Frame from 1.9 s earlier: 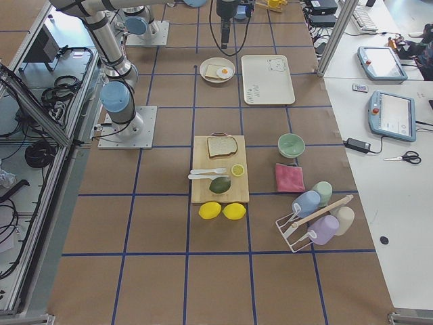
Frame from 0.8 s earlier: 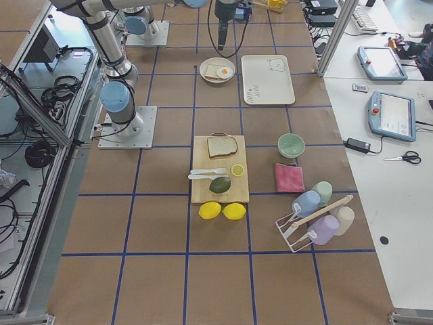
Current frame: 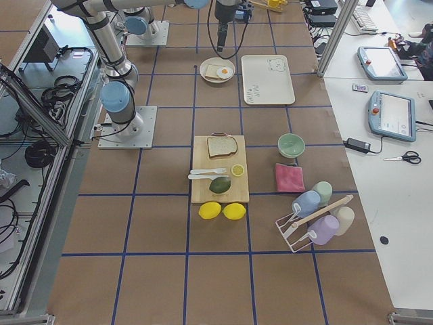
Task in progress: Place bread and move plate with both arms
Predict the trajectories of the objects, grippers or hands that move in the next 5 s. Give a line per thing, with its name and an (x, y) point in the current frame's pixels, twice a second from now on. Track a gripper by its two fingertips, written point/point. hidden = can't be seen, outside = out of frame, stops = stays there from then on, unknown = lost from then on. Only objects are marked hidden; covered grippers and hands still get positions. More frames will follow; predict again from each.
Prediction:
robot's right gripper: (221, 37)/(220, 51) (221, 38)/(219, 52) (222, 41)/(220, 55) (230, 71)/(228, 86) (236, 106)/(233, 121) (234, 124)/(230, 139) (234, 132)/(229, 146) (231, 136)/(227, 148) (229, 139)/(227, 147) (229, 142)/(228, 145) (231, 139)/(230, 142)

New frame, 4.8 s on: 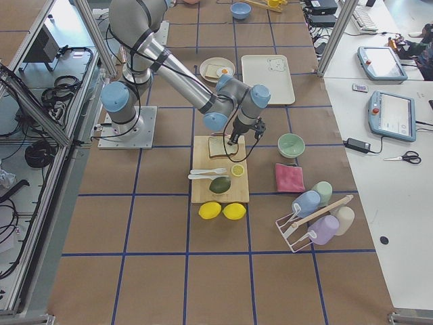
white bread slice: (223, 146) (227, 126) (231, 105) (228, 90) (225, 76) (221, 62) (218, 66) stops
robot's left gripper: outside outside outside outside outside outside outside outside outside outside outside/(223, 3)
robot's right gripper: (230, 141)/(229, 144) (234, 132)/(233, 134) (239, 101)/(238, 103) (237, 70)/(235, 71) (230, 56)/(228, 58) (228, 56)/(227, 57) (226, 61)/(225, 62) (232, 56)/(225, 62) (236, 52)/(228, 61) (243, 55)/(238, 67) (237, 54)/(236, 68)

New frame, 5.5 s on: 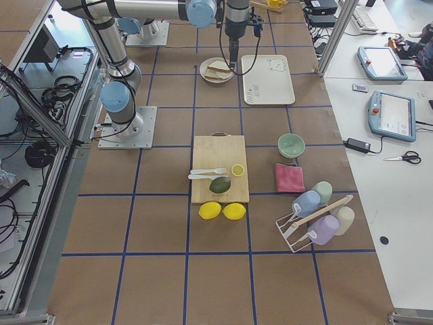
white bread slice: (220, 67) (220, 67) (220, 67) (220, 67) (220, 67) (220, 67) (221, 67) (223, 66) (226, 63) (228, 61) (240, 61)
round cream plate: (217, 70) (217, 70) (217, 70) (217, 70) (217, 70) (217, 70) (218, 71) (220, 69) (223, 67) (226, 64) (237, 64)
robot's left gripper: (215, 19)/(219, 28) (209, 33)/(214, 41) (208, 45)/(215, 53) (208, 51)/(215, 59) (206, 54)/(213, 61) (206, 56)/(212, 62) (210, 61)/(211, 62) (212, 60)/(212, 60) (213, 57)/(214, 57) (215, 54)/(215, 54) (227, 48)/(228, 48)

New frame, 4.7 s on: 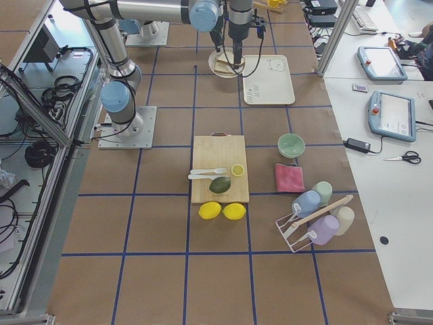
white bread slice: (229, 60) (247, 62) (264, 64) (269, 66) (270, 69) stops
round cream plate: (227, 63) (244, 65) (261, 67) (266, 70) (267, 72) (268, 75) stops
robot's left gripper: (218, 52)/(219, 52) (236, 47)/(236, 48) (249, 56)/(250, 56) (256, 62)/(256, 62) (256, 63)/(257, 64) (256, 64)/(256, 64) (255, 57)/(263, 60) (252, 38)/(261, 42) (241, 7)/(246, 15) outside outside

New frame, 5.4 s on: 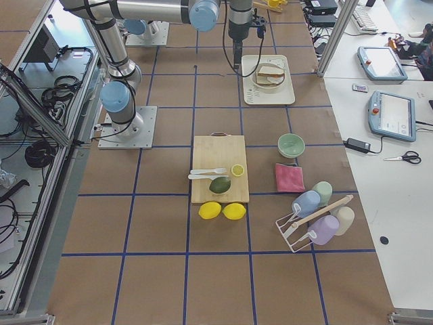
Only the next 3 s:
robot's right gripper: (236, 54)/(236, 68) (236, 54)/(236, 68) (236, 54)/(236, 68) (238, 52)/(238, 66) (235, 42)/(237, 55) (232, 39)/(235, 52) (233, 39)/(235, 53)

